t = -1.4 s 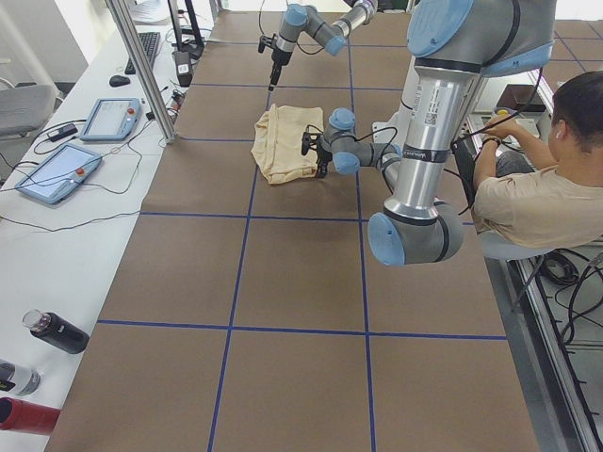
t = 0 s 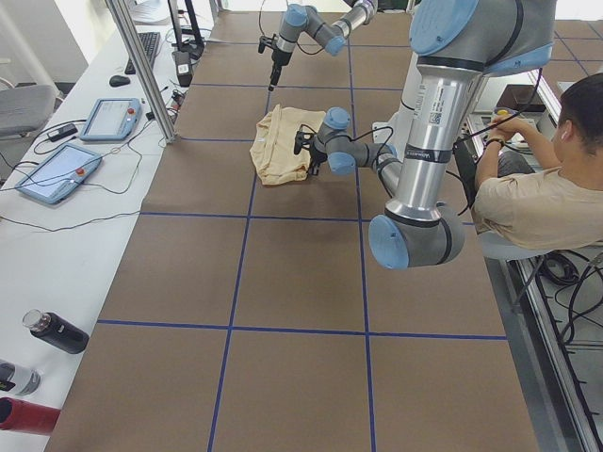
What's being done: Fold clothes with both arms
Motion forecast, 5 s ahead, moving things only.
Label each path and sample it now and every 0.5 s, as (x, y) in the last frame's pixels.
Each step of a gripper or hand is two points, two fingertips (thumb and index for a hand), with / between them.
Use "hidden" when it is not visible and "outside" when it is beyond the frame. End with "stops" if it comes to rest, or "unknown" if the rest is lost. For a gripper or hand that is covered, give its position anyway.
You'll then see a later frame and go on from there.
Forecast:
pale yellow shirt: (285, 144) (275, 150) (265, 157) (256, 162) stops
human hand on the left: (501, 130)/(497, 123) (503, 128)/(498, 122) (505, 126)/(499, 120) (506, 124)/(501, 119) (508, 124)/(502, 119) (509, 124)/(504, 119) (510, 124)/(506, 118) (511, 124)/(507, 118) (512, 123)/(508, 118) (516, 123)/(513, 116) (516, 122)/(514, 115)
human hand on the right: (495, 124)/(492, 119) (497, 123)/(495, 117) (499, 122)/(498, 116) (501, 120)/(500, 115) (503, 120)/(502, 115) (504, 120)/(503, 115) (505, 120)/(504, 115) (506, 120)/(505, 114) (507, 120)/(506, 114) (511, 119)/(510, 113) (512, 117)/(511, 112)
robot's left gripper: (309, 173)/(309, 172) (258, 188)/(258, 187) (213, 177)/(213, 177) (198, 181)/(204, 173) (196, 193)/(209, 178) stops
robot's right gripper: (271, 91)/(272, 80) (271, 91)/(273, 80) (271, 91)/(273, 80) (273, 96)/(275, 85) (275, 118)/(279, 107) (279, 138)/(283, 126) (290, 145)/(290, 130) (299, 146)/(295, 130) (299, 145)/(293, 130) (296, 135)/(290, 121) (301, 122)/(295, 108)

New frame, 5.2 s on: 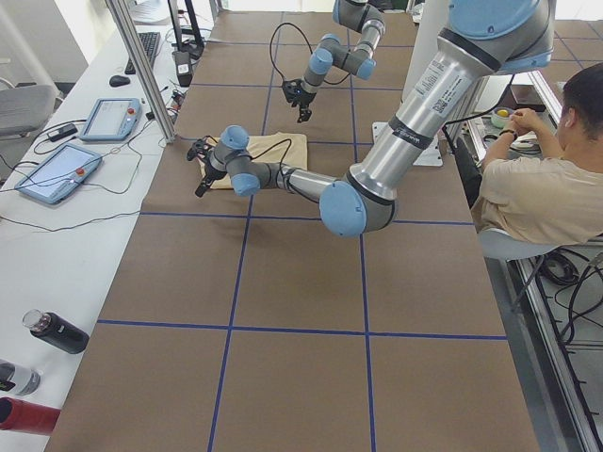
pale yellow shirt: (255, 161) (255, 161) (255, 161) (255, 161) (255, 161) (256, 161) (258, 159) (261, 158) (268, 153) (275, 148) (275, 147)
human hand on the left: (516, 121)/(514, 115) (516, 121)/(513, 114) (515, 121)/(513, 114) (511, 122)/(508, 115) (507, 123)/(503, 116) (504, 124)/(499, 117) (501, 126)/(497, 119) (500, 128)/(496, 120) (502, 125)/(497, 118) (504, 123)/(499, 116) (504, 120)/(499, 114)
human hand on the right: (512, 117)/(511, 112) (511, 117)/(510, 112) (511, 117)/(510, 112) (505, 117)/(504, 112) (500, 118)/(499, 113) (496, 119)/(494, 113) stops
robot's left gripper: (199, 195)/(211, 179) (199, 194)/(212, 178) (200, 194)/(213, 178) (201, 194)/(213, 179) (201, 194)/(213, 179) (201, 194)/(213, 179) (201, 194)/(213, 179) (201, 194)/(213, 179) (202, 191)/(214, 175) (216, 182)/(226, 164) (254, 168)/(260, 147)
robot's right gripper: (299, 122)/(294, 108) (289, 134)/(290, 121) (284, 138)/(288, 128) (282, 138)/(285, 130) (282, 138)/(284, 132) (282, 137)/(283, 133) (282, 135)/(282, 135) (287, 129)/(287, 129) (302, 121)/(302, 121) (308, 124)/(308, 121) (308, 125)/(309, 113)

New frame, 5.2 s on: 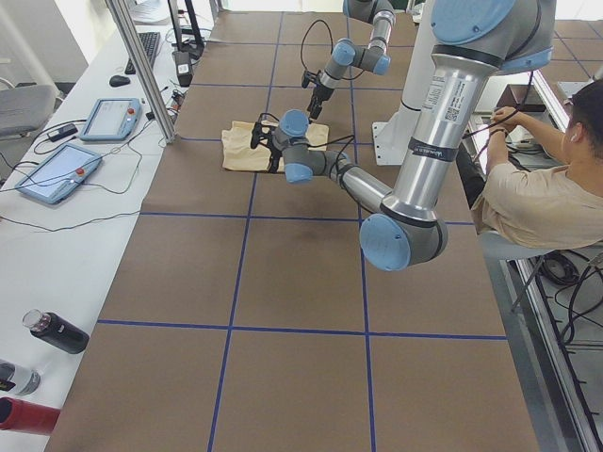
robot's left gripper: (270, 168)/(275, 146) (307, 174)/(307, 153) (320, 174)/(318, 157) (320, 176)/(318, 159) (321, 175)/(320, 160) (322, 173)/(321, 161) (322, 174)/(321, 162) (322, 172)/(321, 164) (322, 167)/(322, 165) stops

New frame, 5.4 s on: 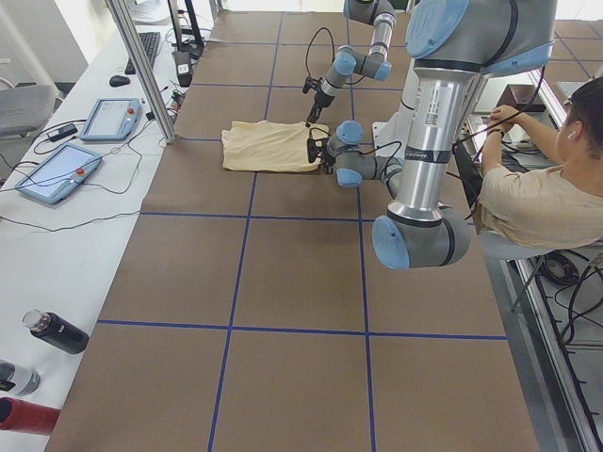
pale yellow shirt: (275, 147) (275, 147) (275, 147) (275, 147) (275, 147) (288, 144) (298, 143) (298, 144) (296, 145) (290, 147) (284, 149)
robot's left gripper: (321, 165)/(321, 164) (321, 165)/(321, 165) (321, 165)/(321, 165) (321, 165)/(321, 165) (321, 164)/(321, 164) (327, 153)/(327, 152) (350, 139)/(350, 138) (344, 135)/(344, 134) (309, 136)/(309, 136) (275, 145)/(275, 144) (262, 159)/(262, 157)
robot's right gripper: (307, 127)/(309, 121) (307, 127)/(308, 122) (306, 127)/(307, 123) (306, 127)/(307, 123) (306, 125)/(306, 125) (312, 120)/(312, 119) (333, 108)/(333, 108) (324, 109)/(324, 109) (300, 111)/(300, 111) (285, 118)/(285, 117) (281, 120)/(281, 118)

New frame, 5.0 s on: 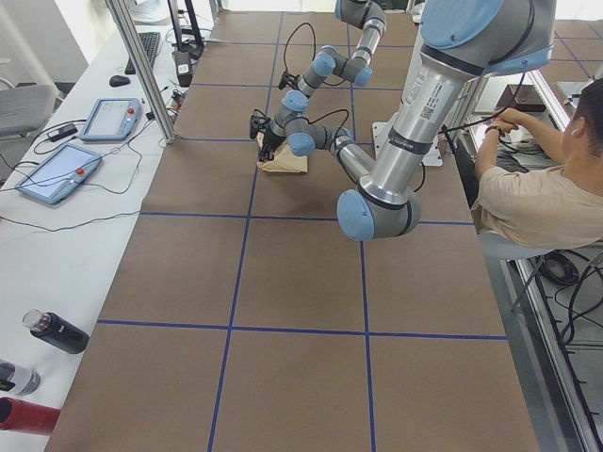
robot's left gripper: (261, 159)/(261, 157) (249, 167)/(255, 150) (246, 171)/(253, 153) (246, 171)/(253, 153) (245, 171)/(253, 153) (245, 171)/(253, 153) (246, 172)/(253, 154) (248, 168)/(255, 150) (258, 170)/(268, 151) (251, 206)/(267, 188) (252, 272)/(266, 245)
robot's right gripper: (281, 120)/(281, 117) (277, 121)/(280, 111) (289, 132)/(288, 117) (287, 143)/(284, 128) (280, 138)/(279, 130) (256, 123)/(256, 122) (244, 130)/(241, 115) (246, 125)/(243, 109) (261, 86)/(260, 74) (280, 44)/(277, 33) (302, 12)/(298, 3)

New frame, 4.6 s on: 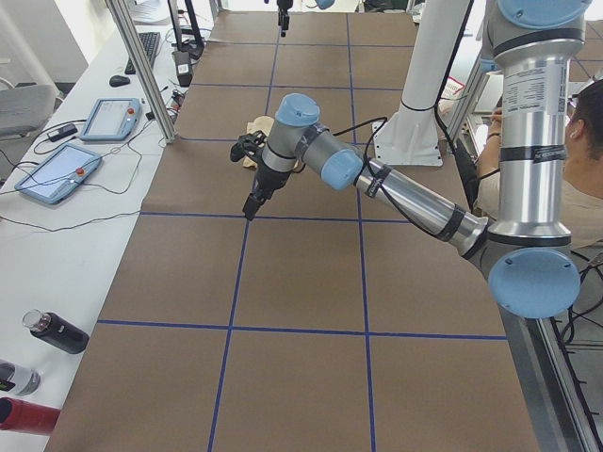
robot's left gripper: (249, 216)/(266, 197) (254, 283)/(267, 255) (261, 331)/(273, 297) (276, 355)/(284, 318) (278, 342)/(288, 308) (282, 323)/(294, 292) (284, 327)/(295, 296) (284, 329)/(296, 298) stops
robot's right gripper: (283, 38)/(280, 28) (305, 9)/(301, 0) (313, 7)/outside (313, 9)/(312, 1) stops

